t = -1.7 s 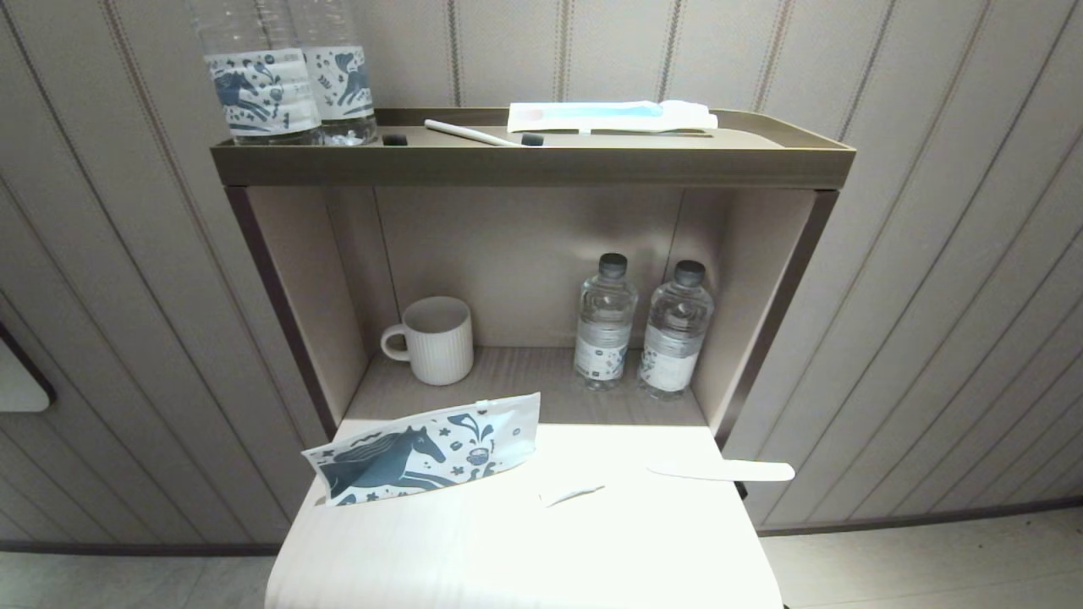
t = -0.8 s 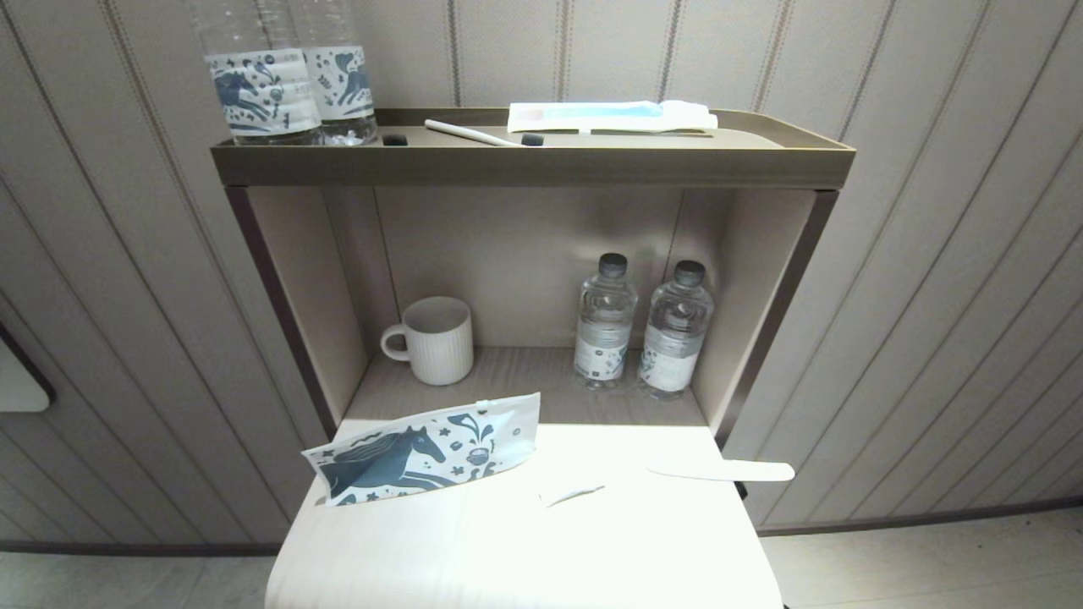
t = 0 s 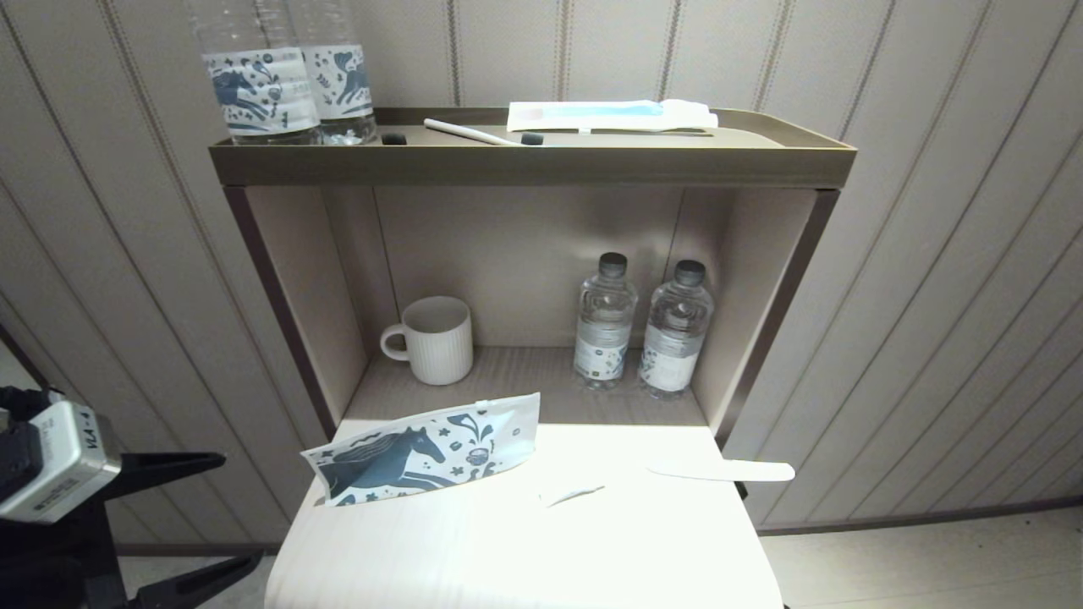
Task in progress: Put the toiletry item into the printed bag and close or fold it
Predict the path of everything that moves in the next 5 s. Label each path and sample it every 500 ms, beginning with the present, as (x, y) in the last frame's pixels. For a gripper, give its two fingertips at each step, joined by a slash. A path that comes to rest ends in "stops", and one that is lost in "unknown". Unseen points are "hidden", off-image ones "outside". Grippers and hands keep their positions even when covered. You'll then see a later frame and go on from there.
white zip bag with blue horse print: (430, 450) (430, 450) (430, 450) (430, 450) (430, 450) (430, 448) (433, 448) (433, 429) (446, 436) (463, 450) (479, 464)
robot's left gripper: (225, 461)/(264, 555) (258, 441)/(286, 551) (309, 442)/(330, 552) (338, 424)/(361, 520) (350, 418)/(372, 507) (360, 448)/(366, 472) (366, 448)/(366, 450) (351, 439)/(352, 441) (351, 451)/(352, 454) (363, 470)/(364, 473) (380, 474)/(381, 477)

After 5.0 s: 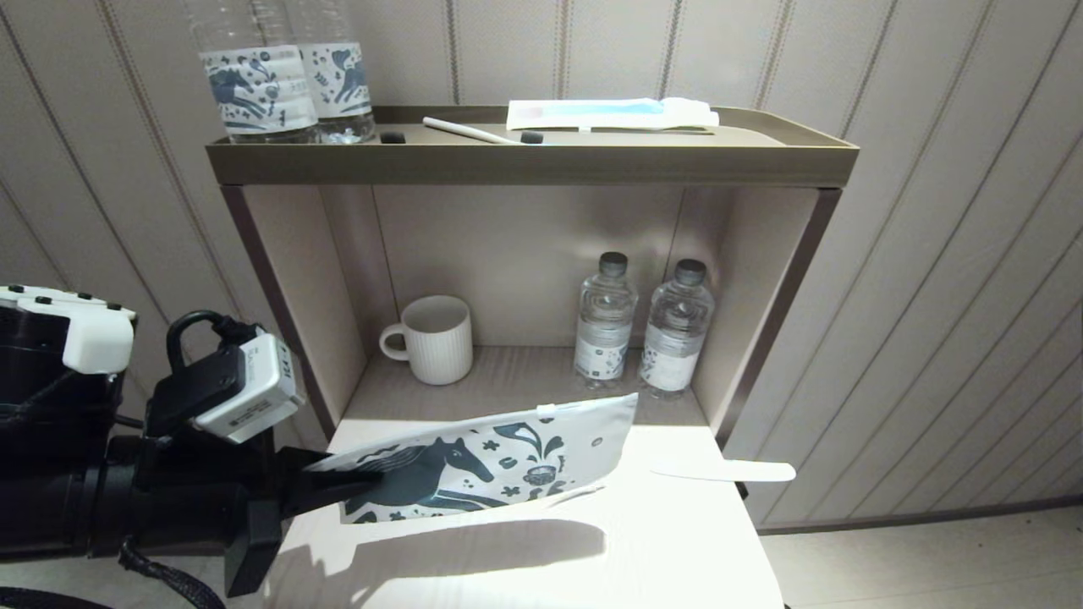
white zip bag with blue horse print: (479, 464) (501, 478) (544, 495) (589, 511) (602, 518) (604, 519) (597, 513) (583, 502) (585, 507) (583, 512) (570, 511)
robot's left gripper: (380, 474)/(381, 477) (394, 486)/(395, 489) (438, 491)/(438, 495) (464, 499)/(465, 503) (474, 493)/(474, 497) (478, 492)/(478, 495) (479, 493)/(479, 497) (482, 494)/(482, 498) (482, 495)/(483, 500) (493, 424)/(502, 507) (559, 380)/(588, 502)
robot's right gripper: outside outside (960, 434)/(960, 427) (811, 504)/(792, 419) (749, 529)/(718, 419) (701, 548)/(677, 433) (675, 536)/(659, 431) (661, 479)/(661, 473) (660, 490)/(660, 486) (657, 497)/(656, 493) (642, 501)/(642, 496)

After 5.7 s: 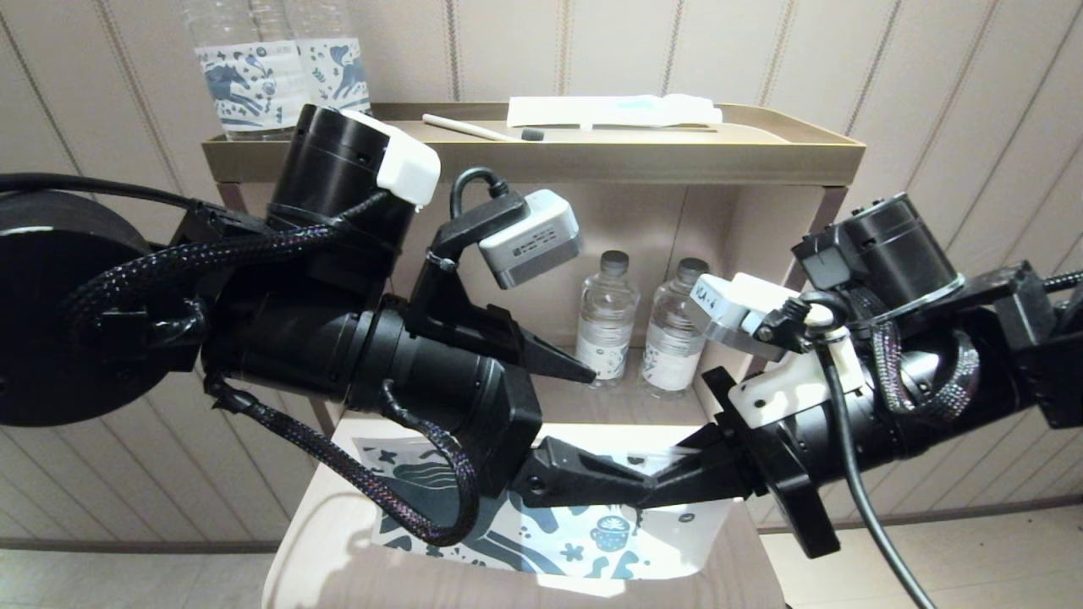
white zip bag with blue horse print: (545, 506) (537, 501) (536, 502) (536, 498) (551, 506) (600, 513) (639, 526) (665, 539) (671, 543) (669, 543) (662, 545)
robot's left gripper: (593, 379)/(654, 492) (613, 385)/(682, 498) (616, 397)/(676, 502) (643, 445)/(646, 450) (641, 455)/(644, 461) (615, 485)/(618, 491) (565, 470)/(567, 475) (531, 462)/(533, 467) (504, 460)/(506, 465) (505, 444)/(511, 458) (503, 430)/(525, 503)
robot's right gripper: (626, 495)/(625, 491) (621, 491)/(621, 487) (622, 491)/(621, 487) (622, 490)/(621, 486) (632, 495)/(631, 491) (664, 501)/(663, 497) (703, 506)/(702, 501) (727, 524)/(726, 519) (744, 537)/(742, 531) stops

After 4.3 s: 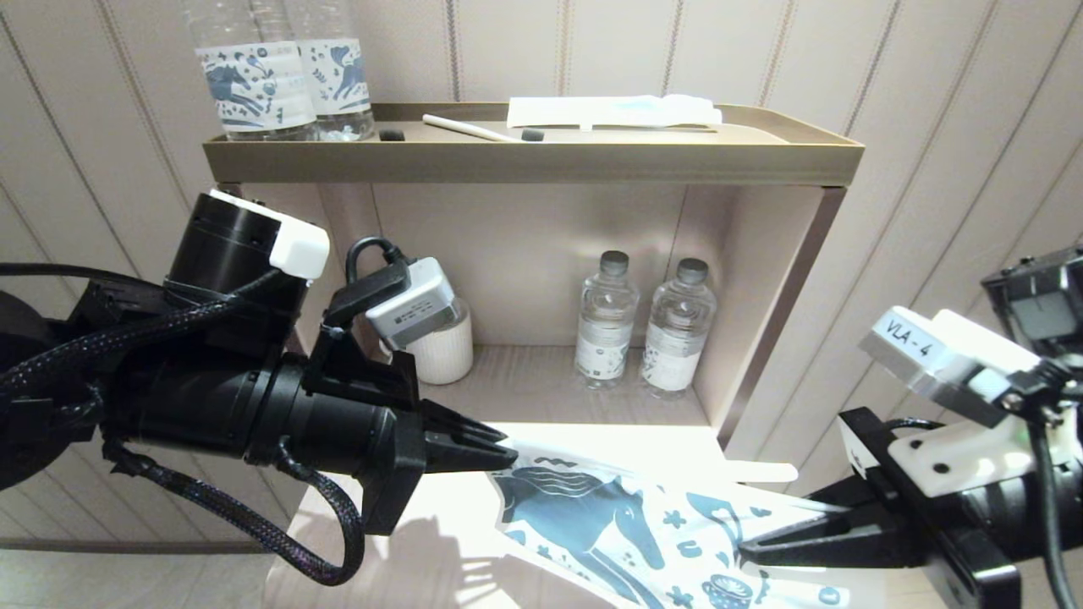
white zip bag with blue horse print: (672, 543) (664, 544) (657, 541) (648, 535) (642, 531) (639, 528) (640, 528) (639, 526) (628, 515) (619, 505) (617, 505)
robot's left gripper: (506, 448)/(508, 453) (501, 429)/(520, 486) (501, 432)/(527, 524) (508, 427)/(532, 542) (511, 436)/(531, 561) (517, 438)/(537, 567) (522, 453)/(536, 543) (529, 492)/(530, 495) (535, 491)/(535, 495) (548, 490)/(548, 493) (548, 493)/(548, 496)
robot's right gripper: (744, 542)/(743, 536) (743, 541)/(741, 535) (741, 540)/(738, 534) (729, 532)/(727, 526) (722, 528)/(720, 522) (718, 525)/(716, 519) (717, 520)/(715, 514) (712, 525)/(710, 519) (684, 516)/(682, 511) (629, 480)/(628, 476) (642, 487)/(641, 483)

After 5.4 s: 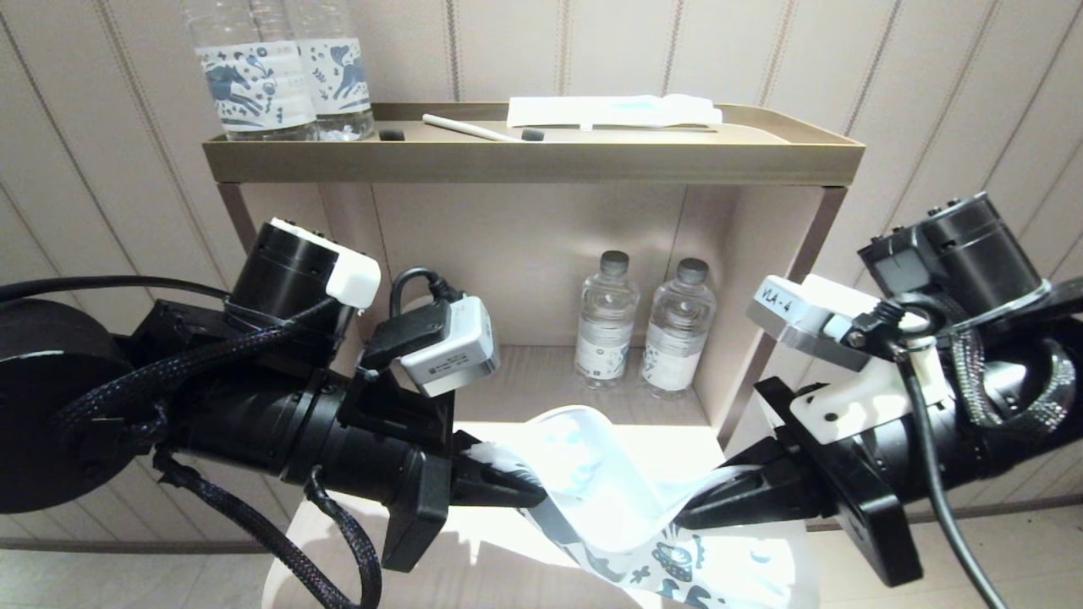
white zip bag with blue horse print: (626, 516) (639, 523) (655, 525) (654, 516) (623, 495) (590, 477) (576, 470) stops
robot's left gripper: (544, 493)/(545, 496) (543, 493)/(543, 497) (540, 492)/(541, 495) (537, 487)/(537, 490) (516, 476)/(517, 479) (490, 467)/(491, 470) (480, 461)/(481, 464) stops
robot's right gripper: (674, 512)/(673, 507) (691, 557)/(668, 476) (762, 607)/(713, 473) outside/(755, 467) (892, 604)/(835, 455) (932, 593)/(899, 470) (939, 572)/(930, 487) (937, 588)/(930, 504) (937, 594)/(936, 522) (943, 598)/(940, 524) (938, 570)/(937, 546)

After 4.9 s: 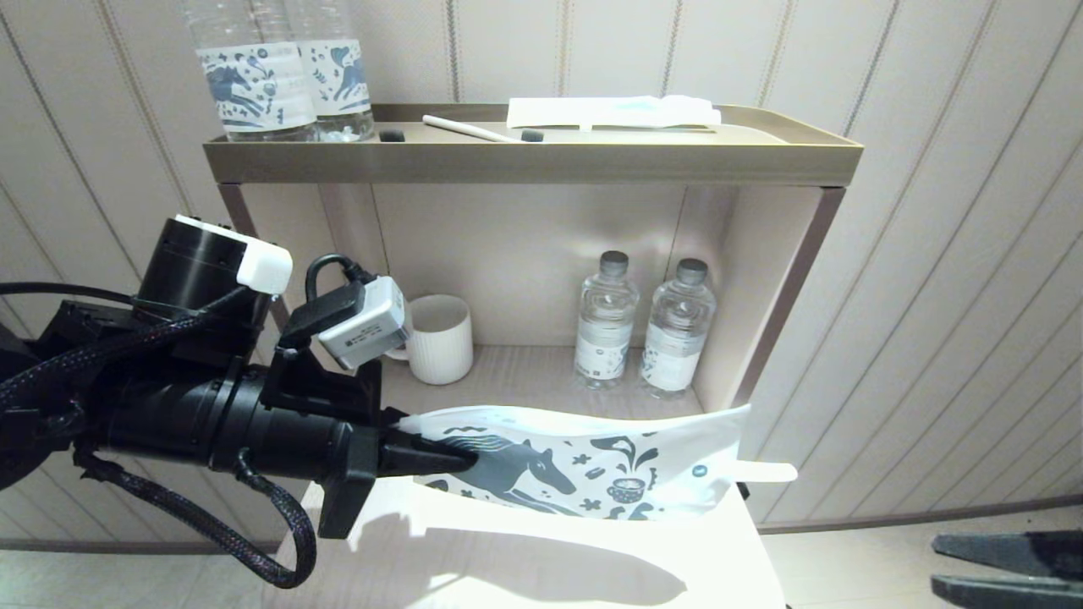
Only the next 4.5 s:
white zip bag with blue horse print: (572, 464) (572, 459) (569, 445) (569, 446) (571, 449) (576, 455) (587, 469) (594, 479) (601, 488) (604, 492)
robot's left gripper: (475, 456)/(475, 459) (474, 454)/(474, 457) (474, 445)/(475, 447) (476, 446)/(477, 449) (477, 447)/(478, 450) (482, 454)/(483, 457) (488, 462)/(489, 465) (494, 471)/(495, 474) (505, 472)/(506, 475) (505, 477)/(506, 480)
robot's right gripper: (939, 578)/(938, 540) (940, 569)/(941, 568) (959, 590)/(962, 588) (889, 581)/(891, 582) outside outside (875, 597)/(881, 592) (815, 577)/(856, 530) (792, 535)/(843, 472) (801, 517)/(849, 442)

